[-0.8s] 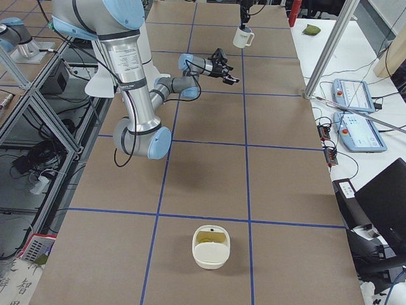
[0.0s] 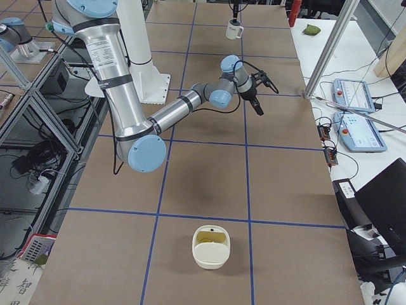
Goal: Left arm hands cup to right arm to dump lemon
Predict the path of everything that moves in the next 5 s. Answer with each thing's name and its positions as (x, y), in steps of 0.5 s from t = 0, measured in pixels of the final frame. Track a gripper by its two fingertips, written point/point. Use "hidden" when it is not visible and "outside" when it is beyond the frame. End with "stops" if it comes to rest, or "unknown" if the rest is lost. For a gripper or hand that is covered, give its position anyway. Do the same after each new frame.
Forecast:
white mug: (233, 30) (230, 31) (229, 32) (229, 32) stops
robot's left gripper: (235, 25)/(235, 25) (230, 26)/(230, 26) (229, 27)/(229, 27) (229, 27)/(229, 28) (228, 28)/(228, 28) (227, 29)/(227, 29) (228, 26)/(227, 30) (228, 18)/(227, 23) (228, 8)/(226, 13) stops
robot's right gripper: (255, 103)/(261, 114) (249, 125)/(255, 140) (246, 133)/(252, 149) (246, 132)/(252, 148) (245, 133)/(251, 149) (245, 132)/(250, 148) (245, 131)/(251, 147) (246, 144)/(254, 161) (239, 162)/(246, 181) (233, 170)/(237, 191) (229, 176)/(231, 198)

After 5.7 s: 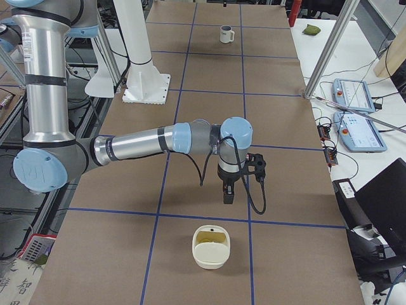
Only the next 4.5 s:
robot's left gripper: (225, 5)/(225, 10) (225, 1)/(225, 6) outside/(225, 1) stops
robot's right gripper: (226, 179)/(227, 201) (222, 181)/(223, 203) (220, 186)/(220, 208) (220, 186)/(220, 207) (222, 185)/(223, 206) (222, 184)/(223, 205) (222, 184)/(223, 205) stops

